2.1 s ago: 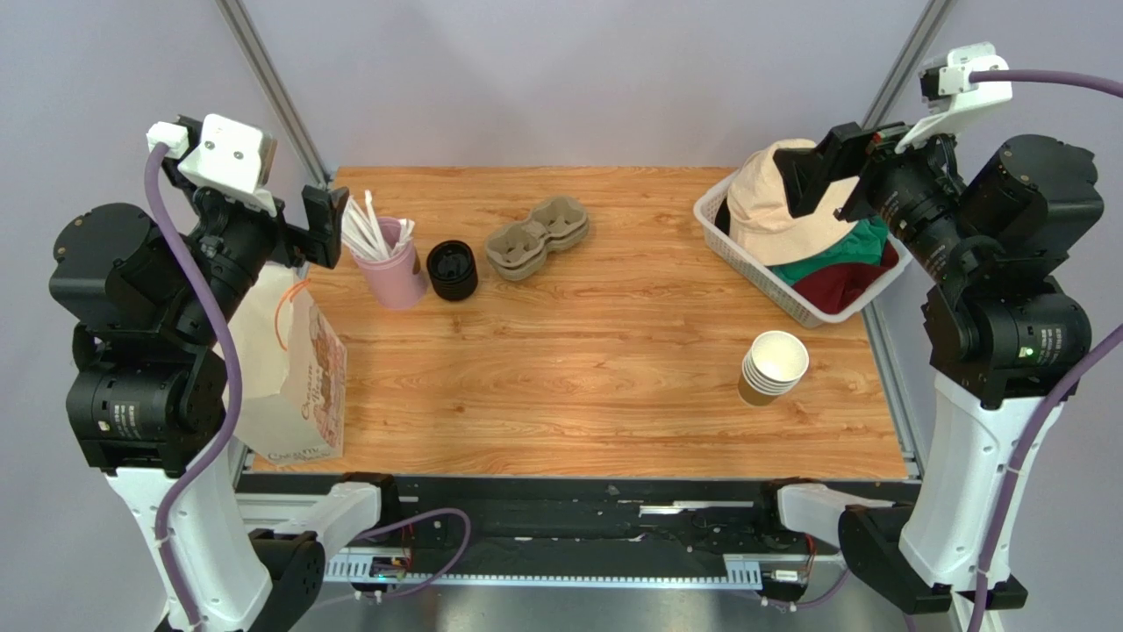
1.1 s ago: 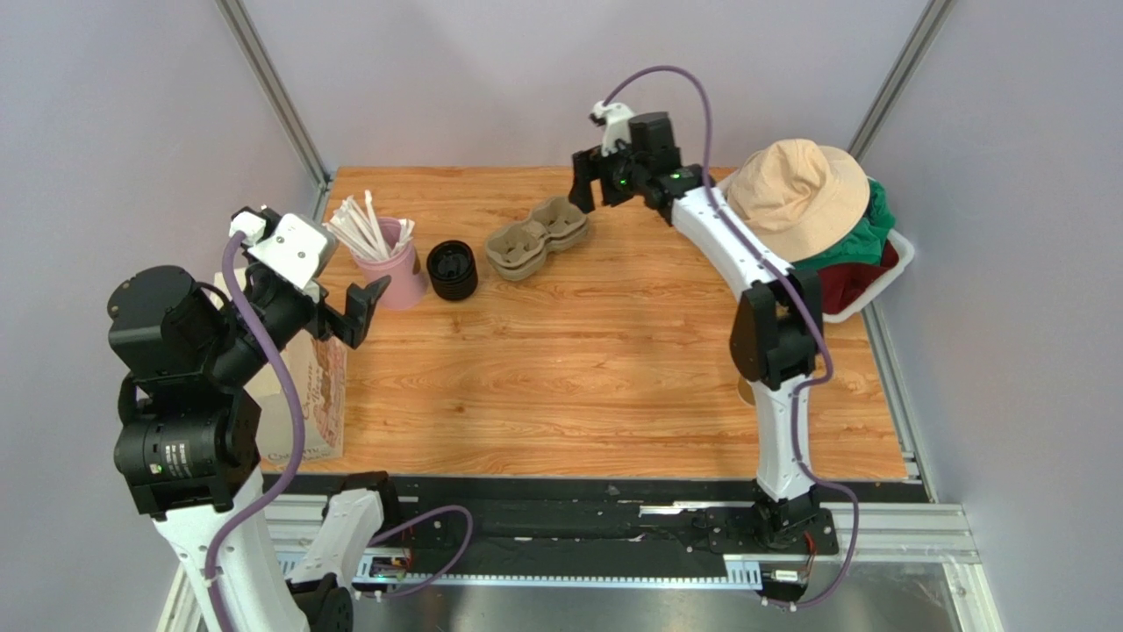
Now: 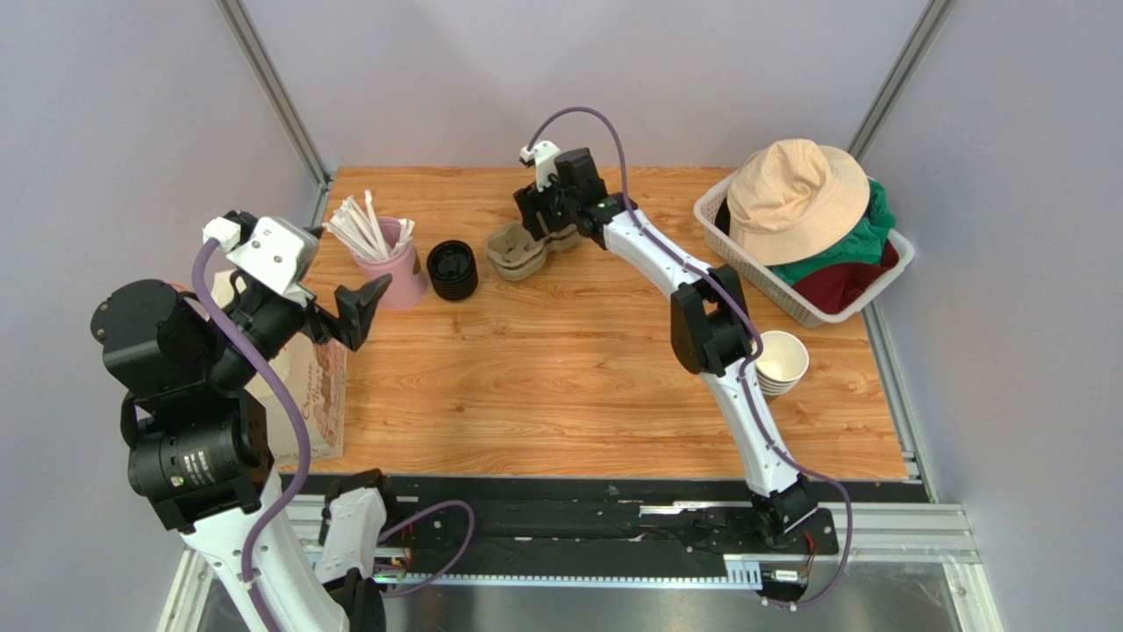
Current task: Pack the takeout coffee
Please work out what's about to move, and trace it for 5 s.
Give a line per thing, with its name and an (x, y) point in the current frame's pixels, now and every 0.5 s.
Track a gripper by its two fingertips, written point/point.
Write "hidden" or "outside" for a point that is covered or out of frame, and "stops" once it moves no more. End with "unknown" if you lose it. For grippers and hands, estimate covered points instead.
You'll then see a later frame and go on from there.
brown pulp cup carrier: (537, 235) (537, 235) (537, 235) (537, 235) (537, 235) (537, 235) (535, 230) (533, 207) (587, 175) (662, 160) (679, 179)
robot's left gripper: (324, 227)/(388, 270) (325, 227)/(389, 270) (327, 227)/(390, 270) (327, 228)/(390, 270) (328, 228)/(391, 270) (328, 228)/(391, 270) (328, 228)/(391, 270) (328, 225)/(390, 268) (281, 225)/(351, 249) (269, 258)/(335, 275) (269, 275)/(322, 292)
robot's right gripper: (526, 225)/(553, 207) (514, 240)/(539, 218) (526, 233)/(552, 213) (525, 235)/(548, 216) (527, 239)/(547, 222) (531, 235)/(542, 227) (531, 234)/(540, 226) (527, 204)/(536, 198) (593, 167)/(602, 161) (663, 167)/(676, 160) (679, 181)/(693, 173)

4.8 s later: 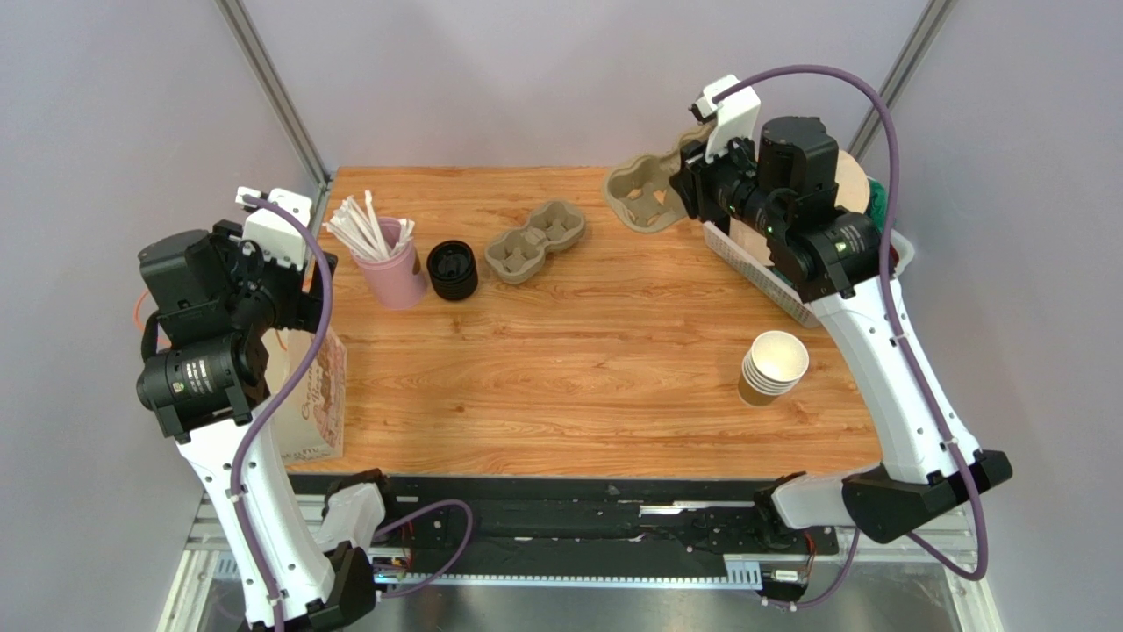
brown pulp cup carrier: (677, 177) (681, 183) (681, 183) (697, 181) (743, 181) (796, 187) (812, 192) (768, 187) (683, 318) (650, 362) (646, 363)
paper bag with orange handles: (284, 365) (284, 365) (329, 362) (390, 364) (448, 341) (523, 310) (543, 301) stops
robot's left gripper: (266, 267)/(323, 284) (287, 287)/(311, 295) (324, 283)/(324, 283) (393, 299)/(393, 299) (466, 269)/(466, 269) (573, 236)/(573, 236) (607, 236)/(624, 276) (480, 131)/(527, 174) (480, 166)/(517, 200) (469, 177)/(506, 208) (416, 176)/(461, 204)
robot's right gripper: (674, 179)/(689, 171) (678, 186)/(693, 177) (678, 186)/(694, 177) (684, 186)/(701, 178) (753, 173)/(772, 169) (800, 191)/(820, 188) (816, 195)/(837, 194) (769, 188)/(789, 184) (648, 174)/(663, 163) (661, 198)/(689, 182) (660, 310)/(681, 278)

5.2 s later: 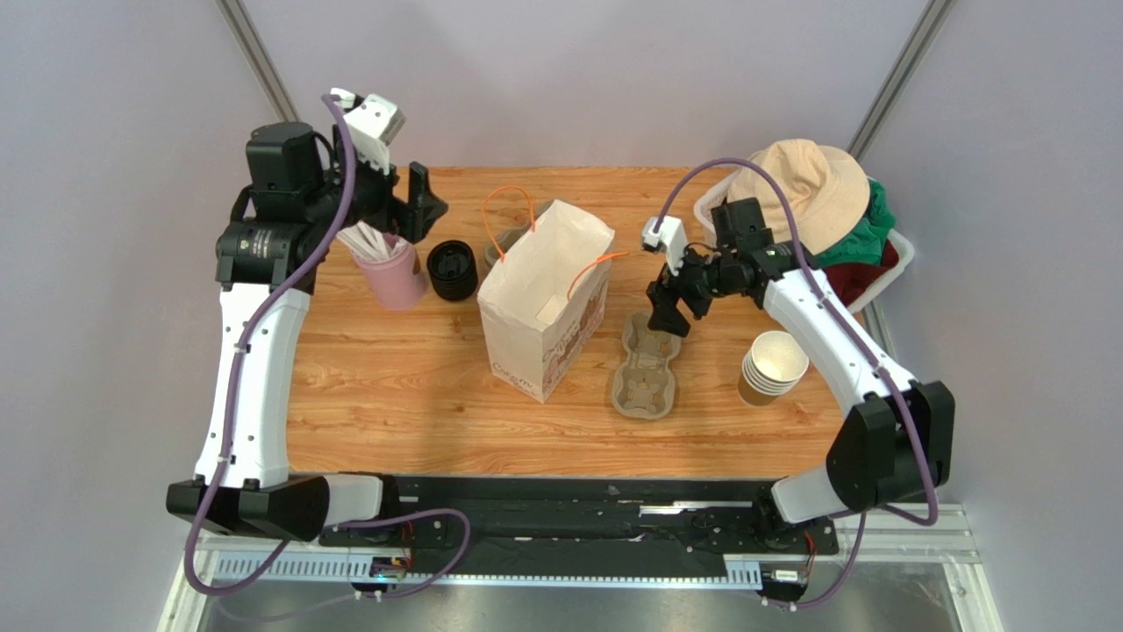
brown pulp cup carrier: (646, 363) (646, 363) (646, 363) (646, 363) (646, 363) (653, 352) (679, 311) (711, 231) (684, 158) (603, 169) (564, 220)
robot's left gripper: (401, 178)/(447, 203) (422, 183)/(459, 209) (480, 193)/(505, 216) (492, 208)/(517, 230) (491, 210)/(516, 231) (488, 210)/(515, 230) (479, 205)/(509, 226) (480, 205)/(510, 227) (489, 195)/(513, 212) (517, 208)/(526, 215) (505, 207)/(515, 213)
robot's right gripper: (651, 325)/(667, 292) (644, 359)/(654, 327) (645, 370)/(654, 338) (647, 380)/(656, 350) (644, 378)/(649, 358) (655, 363)/(657, 355) (671, 322)/(675, 313) (709, 241)/(716, 232) (682, 151)/(692, 142) (589, 181)/(597, 171) (563, 228)/(569, 219)

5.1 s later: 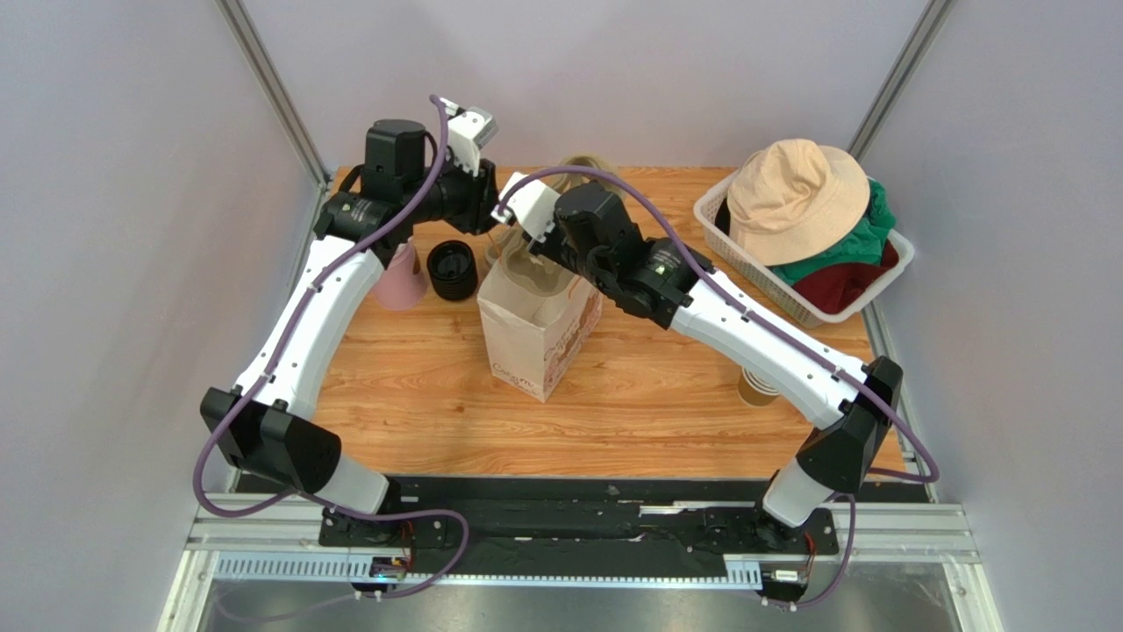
brown pulp cup carrier: (558, 228) (551, 259) (545, 281) (540, 295) (539, 300) (539, 303) (540, 308) stops
robot's left gripper: (504, 206)/(514, 212) (499, 204)/(508, 209) (499, 209)/(505, 212) (499, 212)/(499, 212) (489, 211)/(489, 211) (485, 215)/(485, 215) stops
robot's right gripper: (561, 232)/(568, 222) (549, 267)/(555, 257) (538, 287)/(543, 278) (538, 299)/(543, 290) (540, 309)/(545, 300) (540, 317)/(546, 309) (542, 325)/(547, 317) (547, 324)/(552, 316) (545, 332)/(560, 309) (539, 332)/(563, 294) (543, 274)/(574, 225)

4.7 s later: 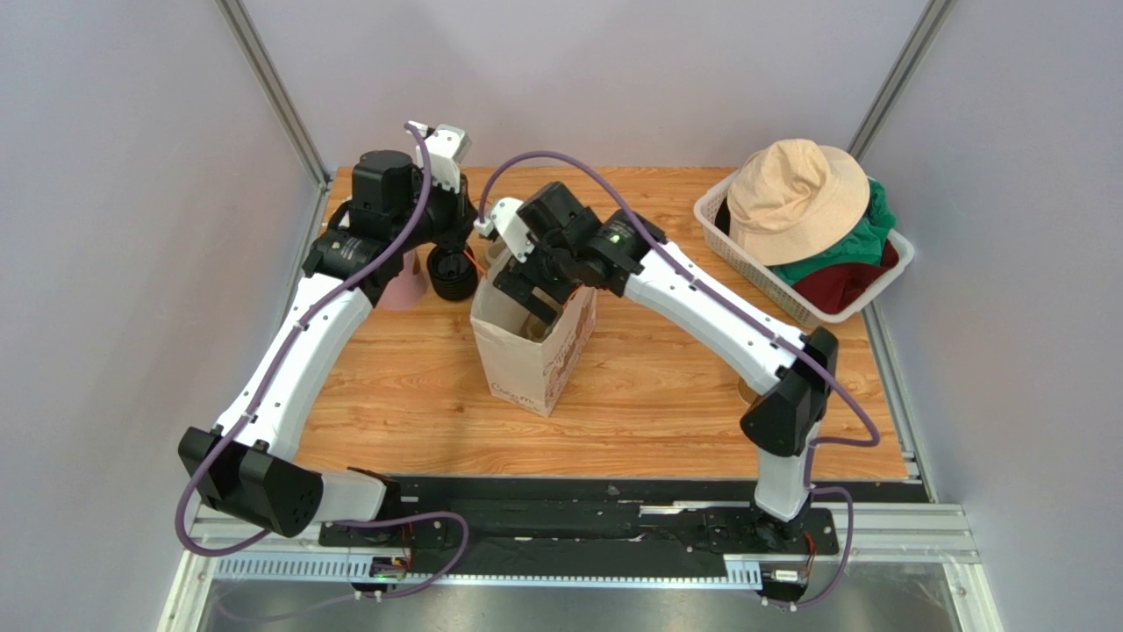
brown pulp cup carrier: (544, 314) (544, 314) (544, 314) (536, 308) (547, 266) (536, 306) (532, 295) (554, 319) (559, 333) (552, 325) (555, 309)
paper bag with orange handles: (533, 312) (533, 312) (533, 312) (525, 303) (538, 259) (530, 303) (530, 284) (564, 321) (573, 341) (563, 330) (562, 305)
robot's left gripper: (482, 217)/(482, 217) (482, 217)/(482, 217) (483, 217)/(483, 217) (482, 209)/(482, 209) (484, 148)/(484, 148) (505, 210)/(505, 210) (513, 184)/(513, 184) (563, 258)/(563, 258) (573, 288)/(573, 288) (571, 265)/(571, 265) (531, 208)/(564, 246)
robot's right gripper: (536, 308)/(563, 266) (569, 258)/(602, 197) (584, 301)/(606, 245) (598, 254)/(598, 253) (610, 199)/(611, 199) (619, 272)/(619, 272) (623, 285)/(623, 285) (669, 393)/(669, 393) (681, 432)/(681, 432) (671, 363)/(671, 362) (659, 285)/(659, 285)

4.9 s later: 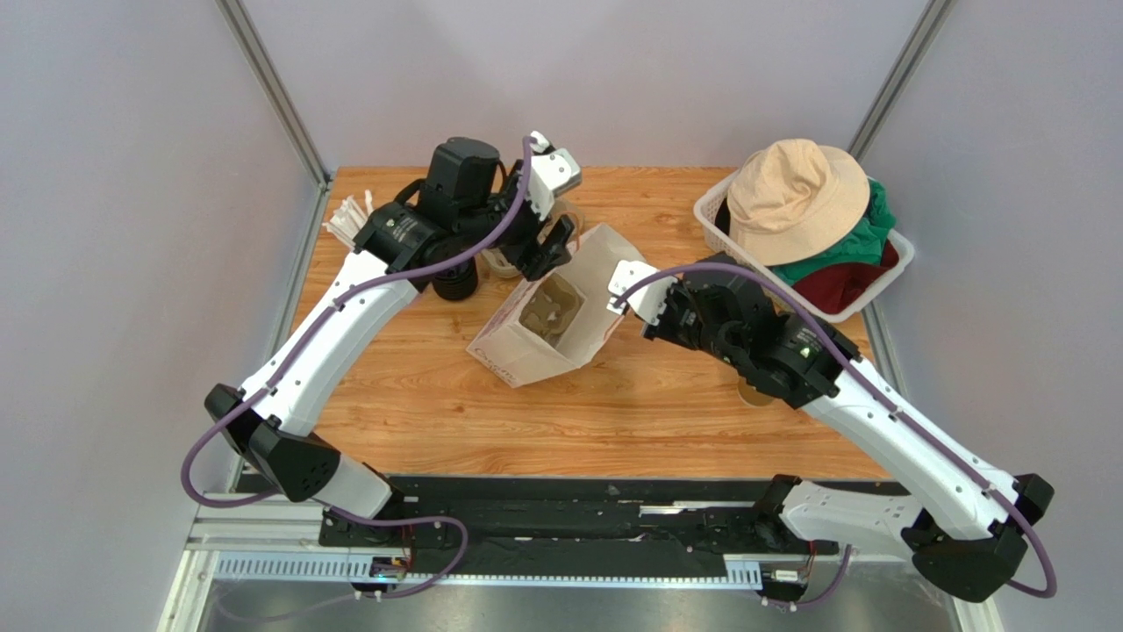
brown pulp cup carrier: (549, 311) (572, 303) (596, 290) (624, 251) hidden hidden hidden hidden hidden hidden hidden
paper bag with orange handles: (558, 309) (574, 294) (594, 275) (627, 236) (650, 207) (656, 202) stops
robot's left gripper: (546, 222)/(571, 256) (495, 187)/(536, 222) (463, 180)/(509, 216) (454, 184)/(500, 218) (454, 185)/(500, 218) (458, 188)/(503, 222) (464, 195)/(506, 231) (448, 233)/(487, 276) (440, 244)/(479, 288) stops
robot's right gripper: (662, 304)/(662, 303) (652, 232)/(652, 232) (673, 195)/(673, 195) (690, 137)/(690, 136) (726, 117)/(727, 117) (702, 137)/(755, 104) (730, 239)/(787, 196) (789, 354)/(838, 328) (796, 356)/(829, 348) (798, 349)/(819, 346) (800, 346)/(817, 344)

